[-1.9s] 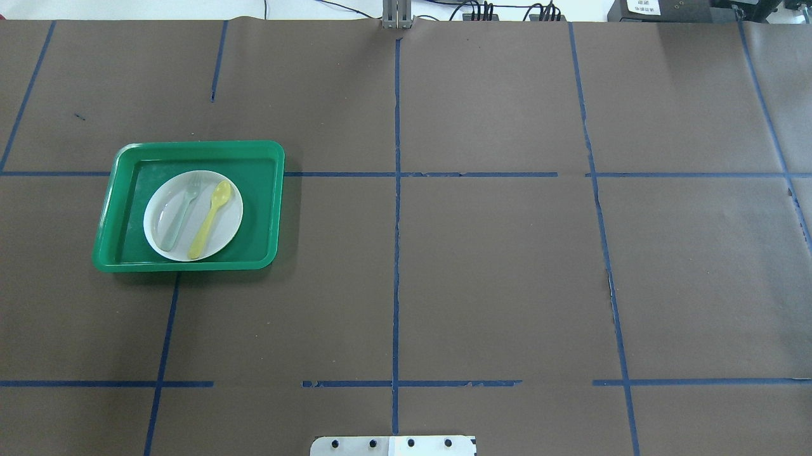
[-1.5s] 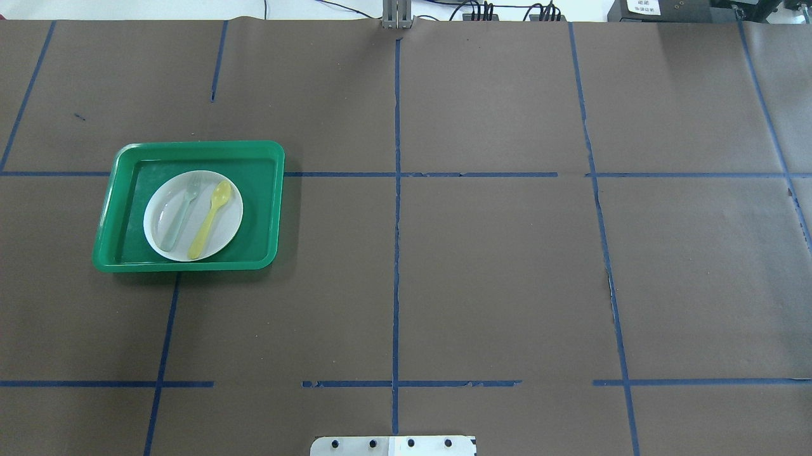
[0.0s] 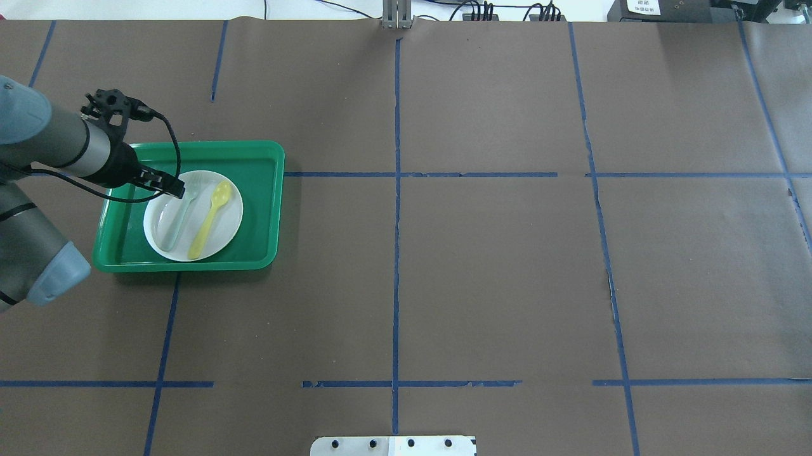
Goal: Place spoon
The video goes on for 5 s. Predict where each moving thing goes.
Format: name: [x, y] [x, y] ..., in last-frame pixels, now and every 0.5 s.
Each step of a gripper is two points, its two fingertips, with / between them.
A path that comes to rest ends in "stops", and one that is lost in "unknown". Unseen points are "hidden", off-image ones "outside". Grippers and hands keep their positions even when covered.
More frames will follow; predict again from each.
yellow plastic spoon: [212, 217] [212, 217] [212, 217] [212, 217] [211, 216] [211, 215] [216, 205] [230, 188] [256, 193] [262, 203] [265, 206]
robot's left gripper: [138, 179]/[179, 192] [173, 200]/[205, 211] [186, 212]/[216, 223] [194, 215]/[216, 224] [195, 216]/[216, 224] [206, 219]/[213, 221] [202, 210]/[209, 212] [229, 190]/[237, 190] [253, 197]/[261, 196] [257, 207]/[266, 206] [253, 208]/[270, 206]

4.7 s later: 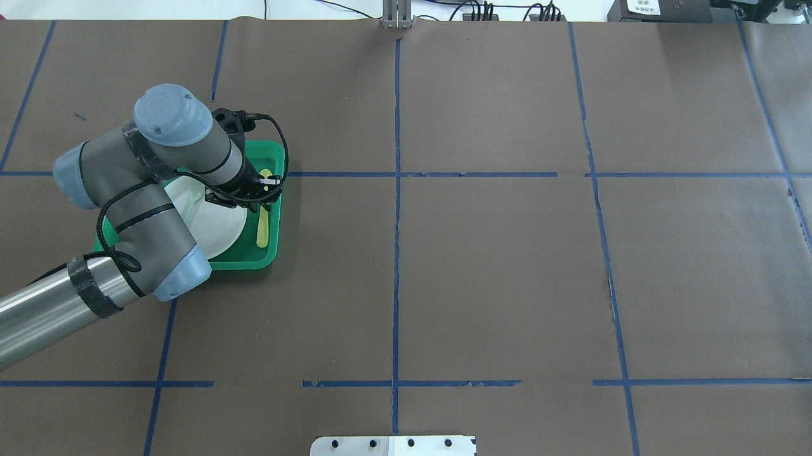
robot's left gripper: [256, 208]/[266, 207] [251, 205]/[272, 203] [215, 170]/[259, 164] [120, 140]/[171, 141] outside/[11, 132] outside outside outside outside outside outside

